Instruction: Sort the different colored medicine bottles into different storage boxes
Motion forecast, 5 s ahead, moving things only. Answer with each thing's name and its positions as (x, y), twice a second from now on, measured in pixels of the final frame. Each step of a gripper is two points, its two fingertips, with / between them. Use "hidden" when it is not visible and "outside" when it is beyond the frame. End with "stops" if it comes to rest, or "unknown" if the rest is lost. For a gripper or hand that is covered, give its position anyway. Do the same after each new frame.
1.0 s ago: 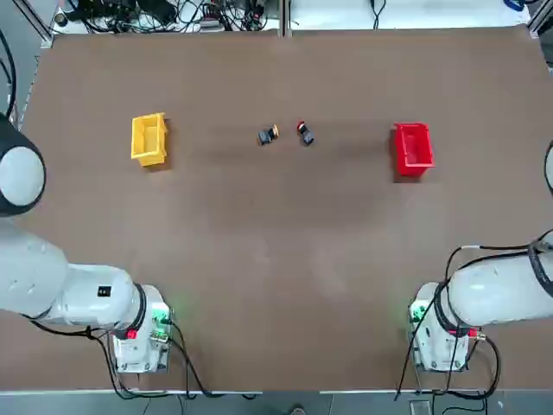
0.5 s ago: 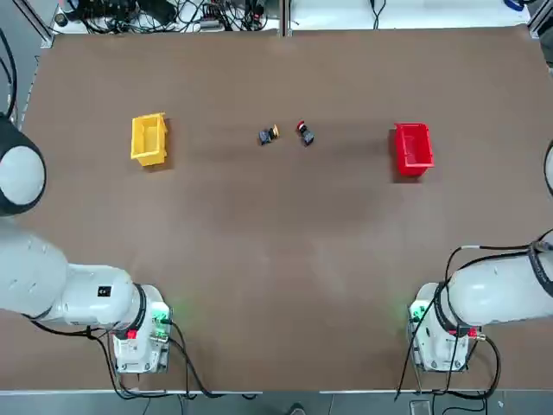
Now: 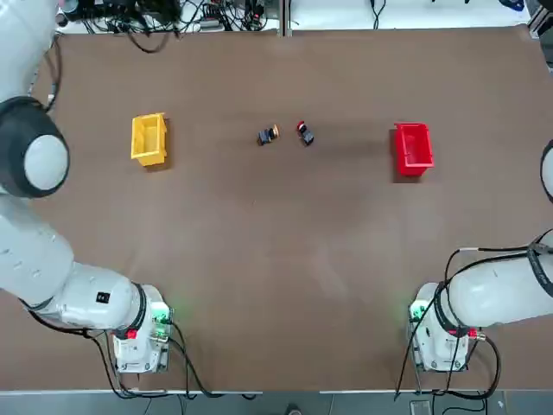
small dark bottle with yellow cap: (268, 135) (268, 135) (268, 135) (268, 135) (268, 135) (268, 135) (267, 135) (267, 135) (255, 116) (214, 93) (159, 101)
left gripper: (147, 35)/(178, 36) (213, 72)/(238, 74) (245, 113)/(265, 117) (253, 128)/(273, 131) (256, 137)/(275, 142) (256, 136)/(273, 142) (260, 137)/(270, 141) (261, 137)/(270, 141) (249, 118)/(258, 122) (208, 95)/(218, 98) (152, 105)/(163, 105)
right gripper: (434, 1)/(467, 3) (374, 46)/(400, 35) (320, 93)/(338, 84) (313, 109)/(331, 101) (313, 110)/(330, 102) (313, 110)/(330, 102) (313, 110)/(330, 102) (307, 113)/(324, 105) (307, 115)/(323, 108) (301, 129)/(317, 121) (298, 141)/(314, 133)

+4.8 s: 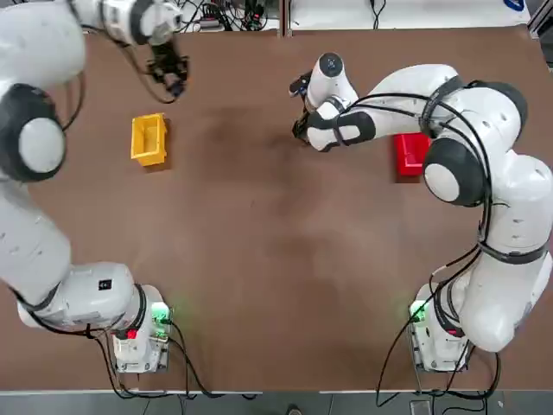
small dark bottle with yellow cap: (176, 87) (132, 122) (139, 125) (146, 134) (152, 144) stops
small dark bottle with red cap: hidden hidden hidden hidden hidden (393, 90) (415, 115) (420, 130) (413, 140) (410, 146) (410, 146)
left gripper: (170, 90)/(181, 93) (125, 127)/(137, 124) (133, 130)/(144, 126) (129, 124)/(145, 118) (114, 102)/(139, 94) (91, 48)/(121, 40) (90, 37)/(118, 31) stops
right gripper: (298, 139)/(314, 131) (297, 144)/(314, 135) (301, 141)/(312, 135) (314, 127)/(323, 123) (340, 107)/(349, 102) (390, 95)/(399, 91) (412, 119)/(421, 115) (418, 128)/(431, 124) (416, 126)/(433, 121) (419, 110)/(441, 105) (432, 71)/(458, 69)

